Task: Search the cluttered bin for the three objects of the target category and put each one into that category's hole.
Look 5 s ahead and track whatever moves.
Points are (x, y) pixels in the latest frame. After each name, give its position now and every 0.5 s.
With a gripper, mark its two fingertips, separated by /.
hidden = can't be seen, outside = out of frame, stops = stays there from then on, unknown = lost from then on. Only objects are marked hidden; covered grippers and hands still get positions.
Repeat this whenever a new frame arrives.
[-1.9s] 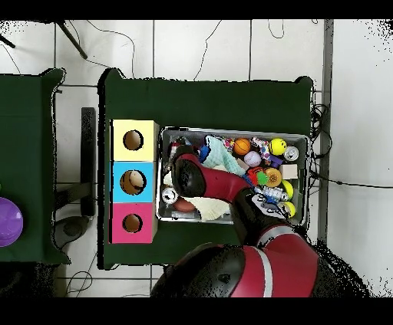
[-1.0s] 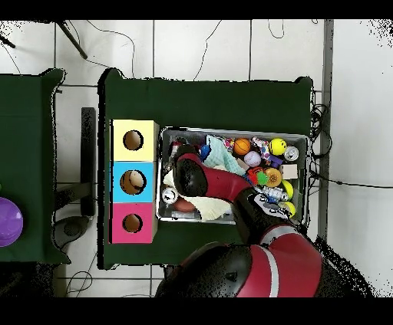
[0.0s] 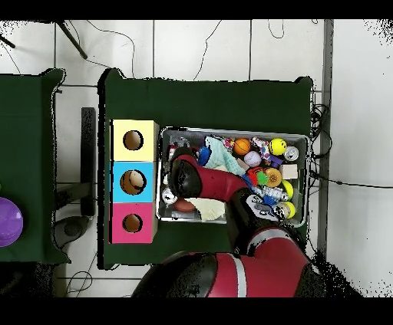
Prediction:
blue spiky ball: (201, 155) (206, 156) (209, 156) (208, 155) (208, 153) (206, 152) (203, 151) (203, 151) (202, 151) (196, 149) (194, 146)
gripper: (182, 143)/(185, 144) (183, 145)/(194, 146) (187, 146)/(198, 148) (185, 142)/(196, 144) (185, 141)/(196, 143) (184, 140)/(195, 142) (181, 137)/(191, 138) (180, 137)/(191, 138) (180, 136)/(190, 139) (170, 139)/(181, 142) (168, 140)/(179, 143)

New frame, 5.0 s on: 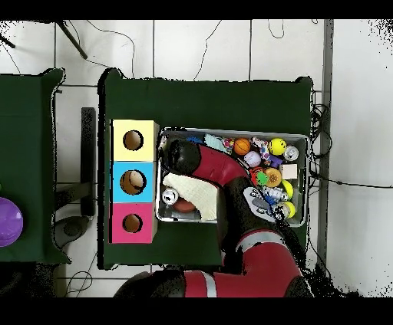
gripper: (168, 140)/(179, 143) (168, 140)/(179, 143) (170, 136)/(181, 139) (175, 137)/(185, 140) stops

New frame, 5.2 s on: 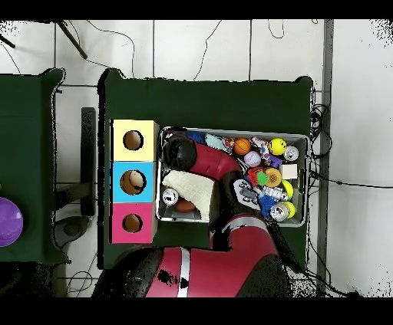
gripper: (175, 137)/(186, 140) (173, 136)/(184, 139) (172, 137)/(183, 140) (173, 137)/(183, 140) (176, 139)/(178, 140) (176, 139)/(177, 139) (175, 138)/(176, 139) (172, 139)/(174, 139) (170, 138)/(171, 139) (169, 142)/(171, 143) (168, 146)/(169, 146)

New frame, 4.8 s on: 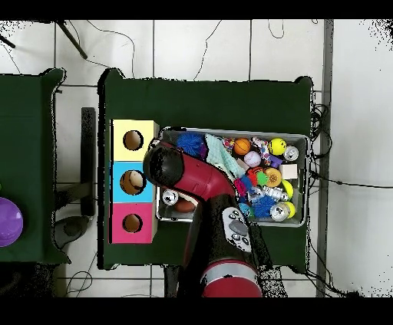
gripper: (169, 145)/(170, 145) (164, 147)/(165, 148) (164, 149)/(165, 149) (153, 156)/(154, 156) (137, 158)/(138, 158) (134, 156)/(135, 156) (134, 154)/(136, 155) (135, 154)/(137, 155) (135, 149)/(136, 150) (132, 149)/(133, 150) (133, 154)/(134, 155)

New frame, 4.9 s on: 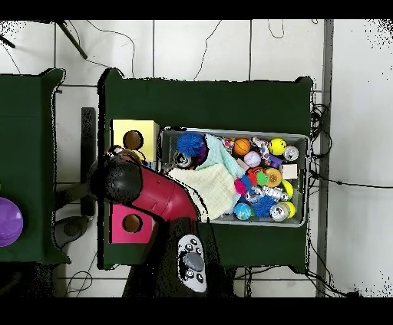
clear plastic water bottle: (139, 161) (141, 163) (142, 164) (139, 169) (135, 174) (134, 178) (134, 181) (135, 180) (137, 181) (135, 182) (132, 182)
gripper: (133, 153)/(134, 154) (137, 155)/(138, 156) (138, 155)/(140, 155) (136, 156)/(138, 157) (135, 164)/(136, 164) (134, 171)/(135, 172) (132, 176)/(133, 177) (132, 171)/(134, 171) (140, 172)/(141, 173) (134, 176)/(136, 177) (132, 175)/(133, 175)

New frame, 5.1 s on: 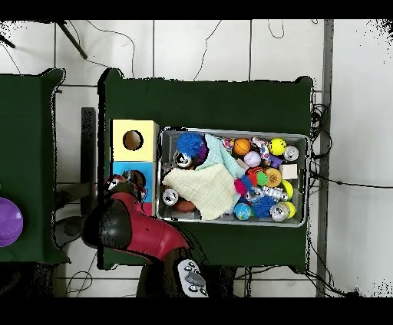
gripper: (133, 174)/(134, 175) (139, 175)/(140, 175) (134, 173)/(145, 178) (131, 175)/(143, 180) (124, 180)/(135, 186) (117, 183)/(130, 189) (156, 167)/(167, 174) (173, 176)/(183, 183) (168, 185)/(179, 191) (186, 190)/(196, 196) (191, 196)/(201, 201)

